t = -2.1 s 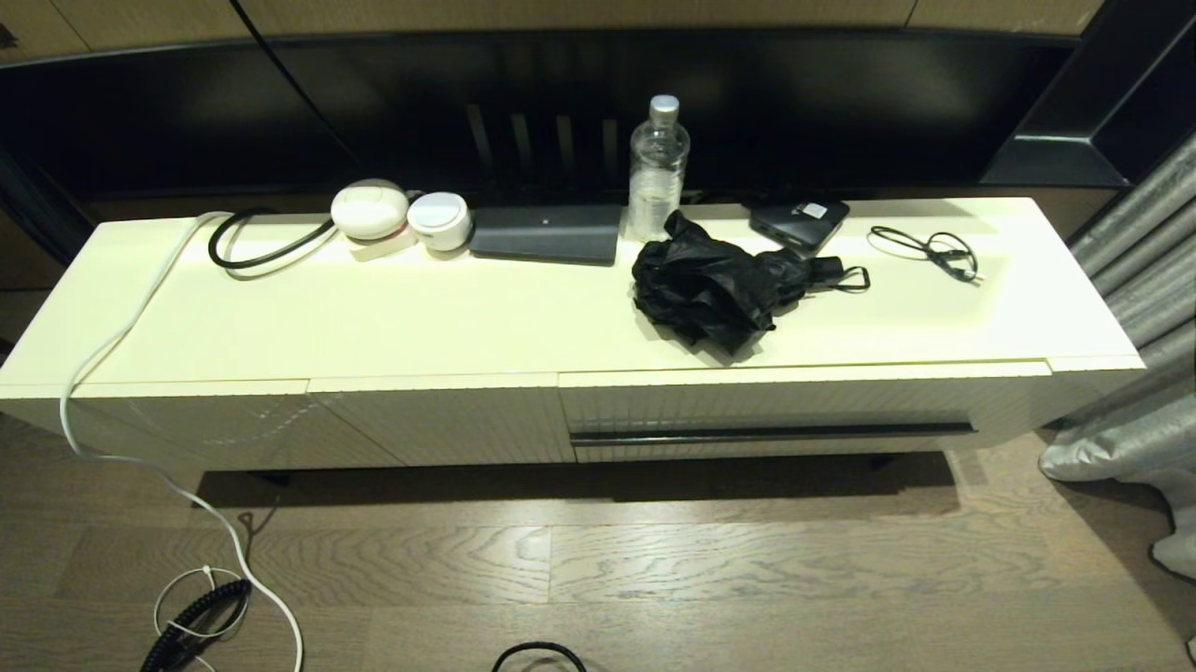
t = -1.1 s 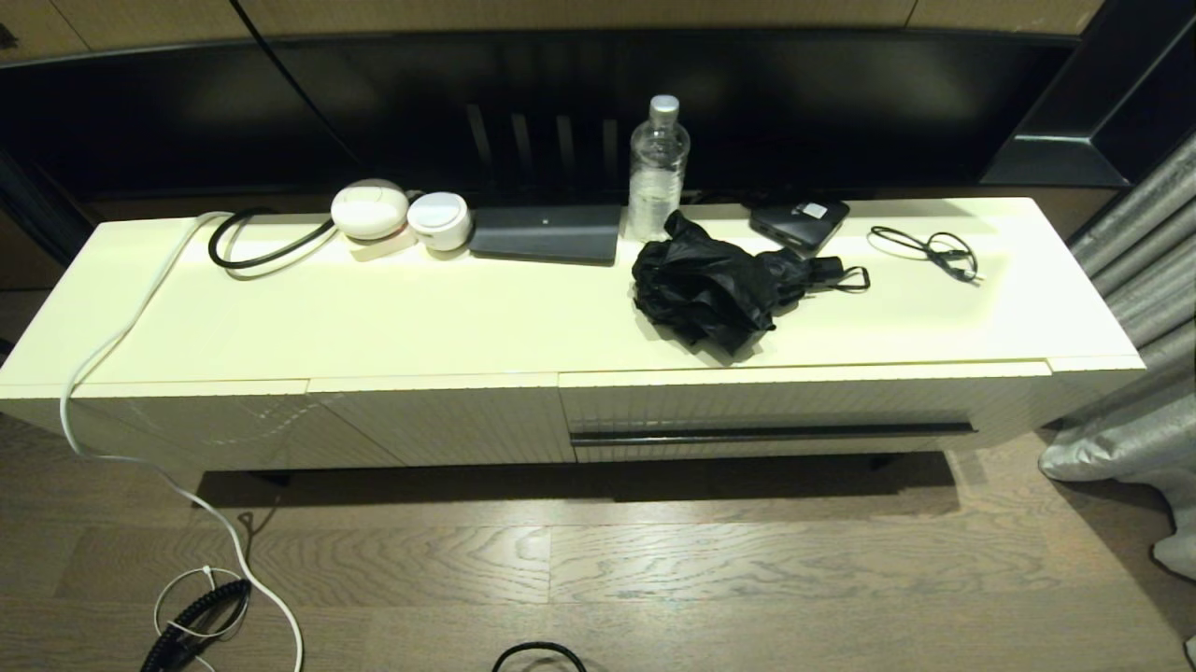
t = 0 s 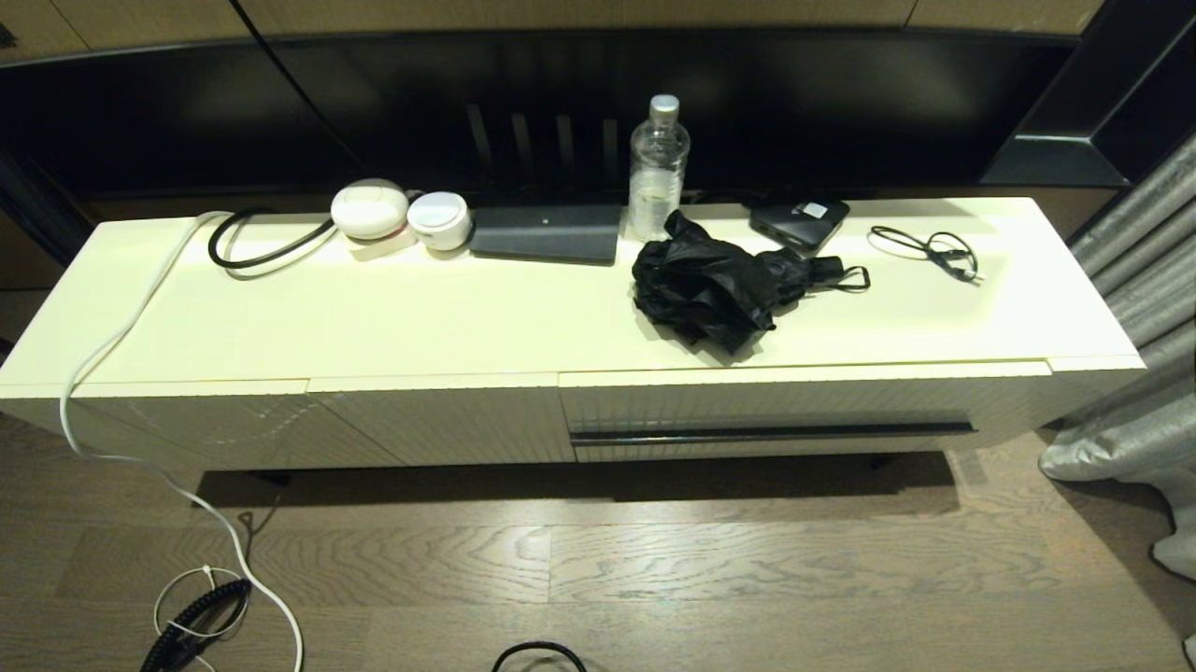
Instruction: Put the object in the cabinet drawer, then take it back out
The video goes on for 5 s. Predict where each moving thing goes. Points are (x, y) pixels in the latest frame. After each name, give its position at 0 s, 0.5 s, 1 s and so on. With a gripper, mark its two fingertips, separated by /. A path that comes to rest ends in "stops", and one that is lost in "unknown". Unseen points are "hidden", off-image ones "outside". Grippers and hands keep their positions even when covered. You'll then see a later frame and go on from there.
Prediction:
robot's right gripper: outside outside (1188, 403)/(1189, 400) (1032, 336)/(1033, 333) (948, 392)/(949, 390) (940, 417)/(941, 415) (939, 461)/(939, 458) (892, 485)/(892, 483) (839, 455)/(839, 453) (809, 453)/(809, 452) (802, 494)/(799, 448)

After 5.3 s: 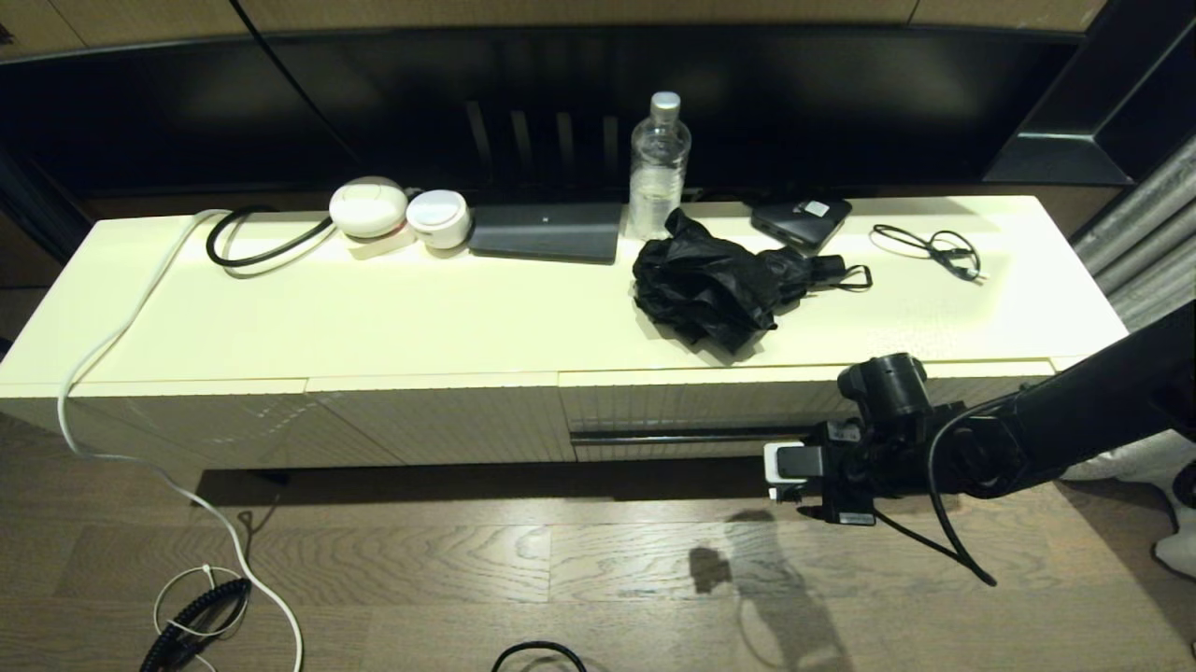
cream drawer with black handle: (794, 401) (794, 401) (794, 401) (794, 402) (798, 408) (801, 419) (810, 440) stops
robot's right gripper: (800, 506)/(796, 446) (795, 496)/(792, 427) (791, 495)/(789, 425) (789, 499)/(787, 429) (795, 527)/(790, 453) (804, 562)/(795, 484) (829, 608)/(814, 522) (848, 579)/(836, 486) (963, 589)/(947, 527) (941, 501)/(940, 498) (858, 436)/(858, 434)

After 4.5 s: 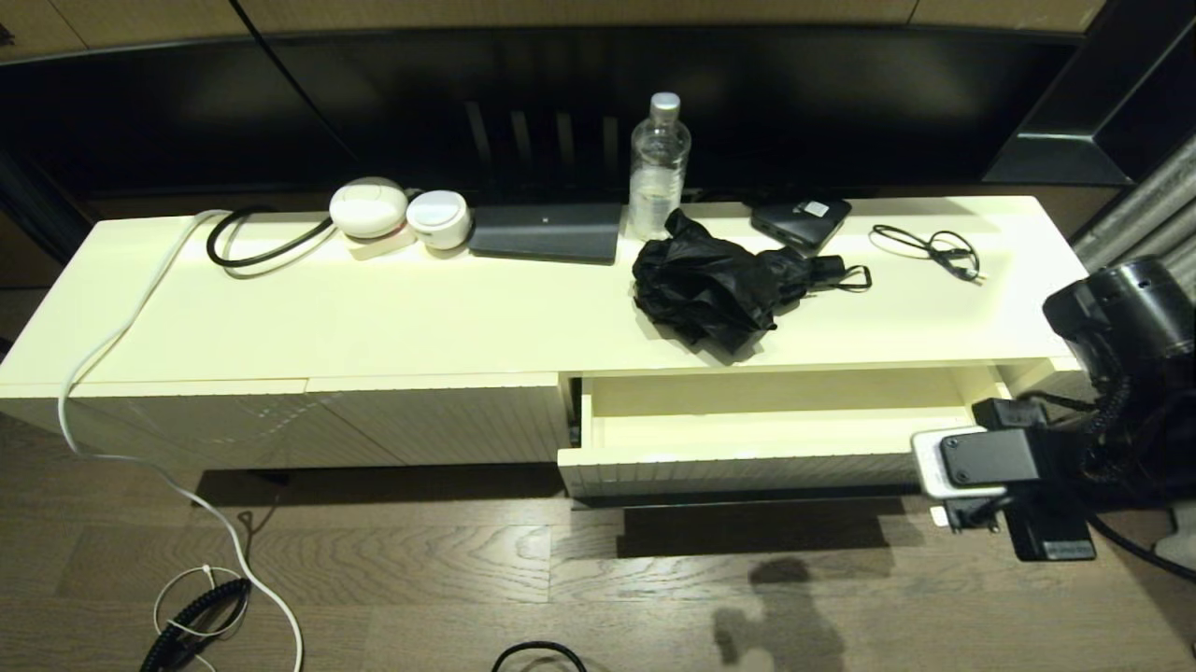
robot's right gripper: (933, 495)/(933, 492) (855, 435)/(855, 433) (828, 415)/(827, 413) (830, 436)/(829, 434) (836, 467)/(835, 465) (857, 507)/(856, 505) (871, 511)/(870, 508) (984, 466)/(983, 463) (892, 345)/(892, 343) (799, 333)/(807, 286) (742, 317)/(758, 245)

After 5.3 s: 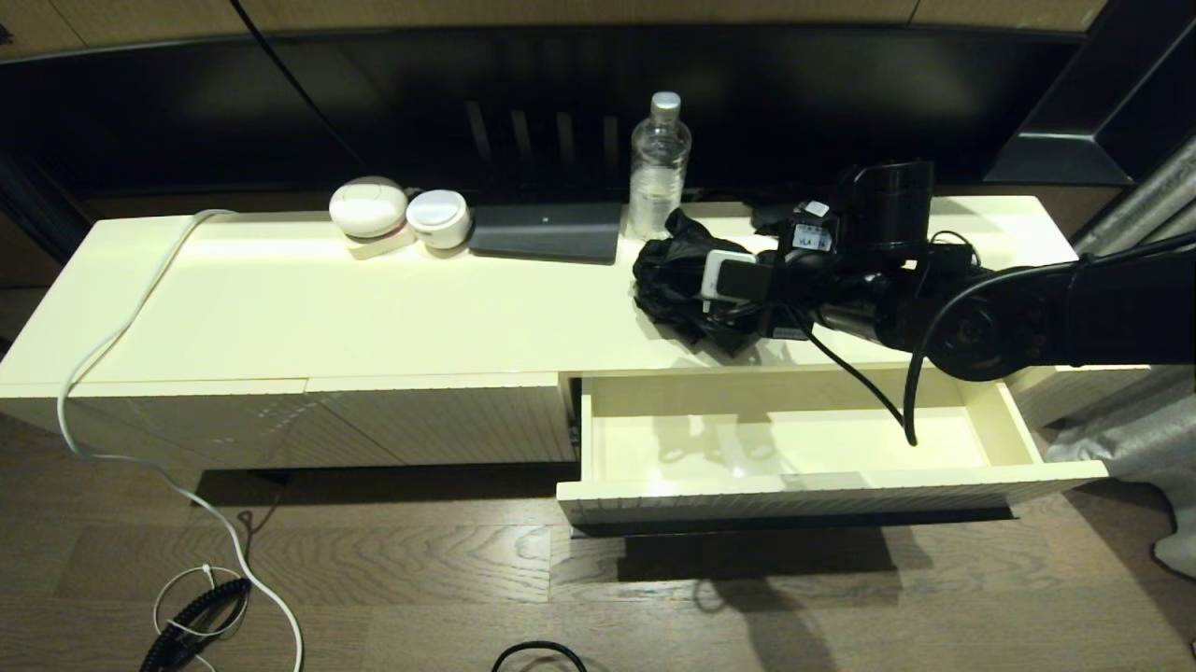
black folded umbrella: (729, 286) (729, 286) (729, 286) (728, 286) (728, 286) (727, 286) (731, 282) (755, 271) (781, 284) (790, 340) (800, 396)
robot's right gripper: (739, 307)/(758, 229) (747, 309)/(768, 224) (753, 302)/(777, 214) (742, 299)/(766, 214) (730, 305)/(753, 224) (734, 306)/(758, 227) (744, 290)/(753, 258) (774, 270)/(781, 250) (817, 281)/(824, 262) (846, 360)/(853, 341) (833, 396)/(839, 380)

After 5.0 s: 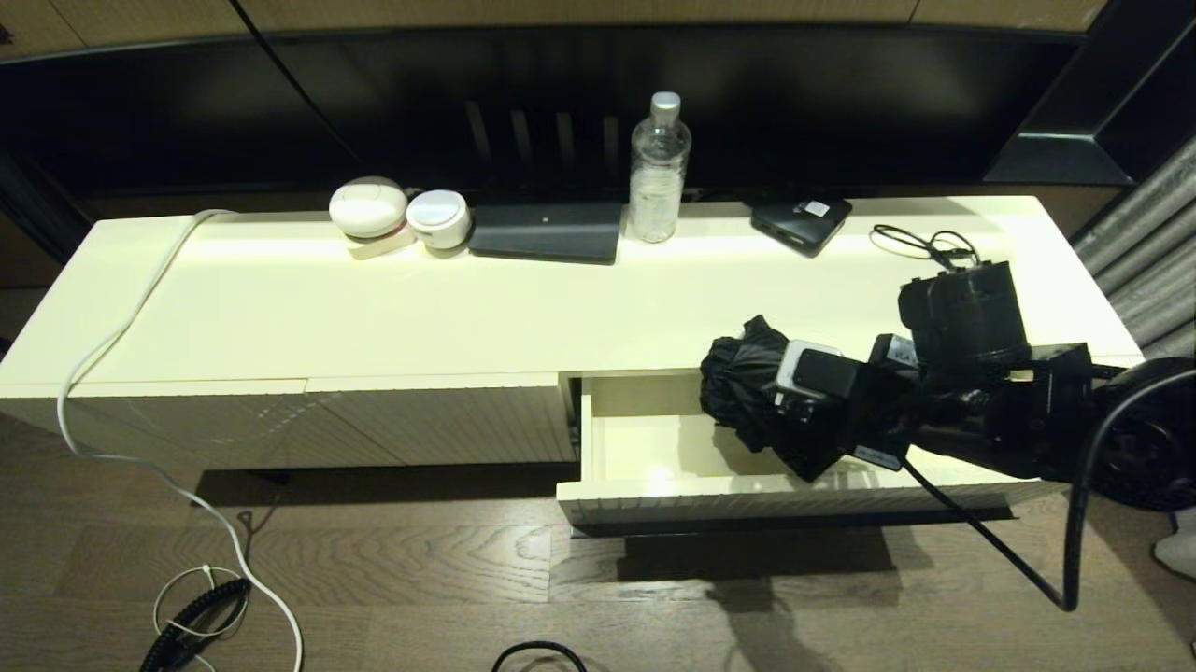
black folded umbrella: (800, 396) (791, 401) (795, 414) (793, 423) (792, 426) (792, 426) (792, 426) (791, 419) (789, 411) (784, 396) (781, 386)
cream drawer with black handle: (813, 448) (813, 448) (813, 448) (813, 448) (813, 448) (813, 448) (813, 448) (811, 443) (809, 437) (804, 427) (799, 414)
robot's right gripper: (833, 396)/(839, 380) (824, 403)/(828, 391) (837, 409)/(839, 406) (829, 418)/(843, 381) (843, 415)/(873, 342) (907, 520)/(915, 479) (874, 545)/(874, 542) (819, 510)/(819, 508) (808, 476)/(808, 474) (800, 452)/(801, 450) (796, 418)/(797, 416)

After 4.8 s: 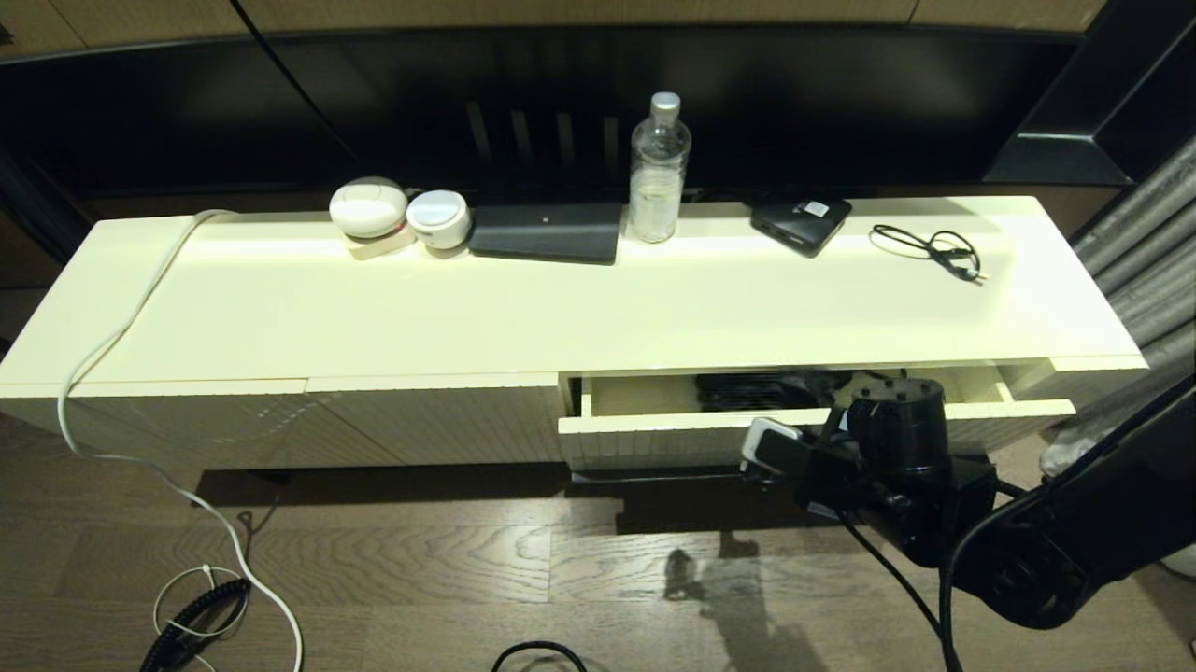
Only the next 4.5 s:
robot's right gripper: (797, 434)/(798, 432) (790, 400)/(791, 399) (788, 392)/(789, 391) (832, 420)/(833, 419) (916, 519)/(916, 516) (909, 615)/(910, 553) (856, 629)/(836, 533) (816, 575)/(805, 485) (796, 558)/(789, 472) (783, 544)/(779, 462)

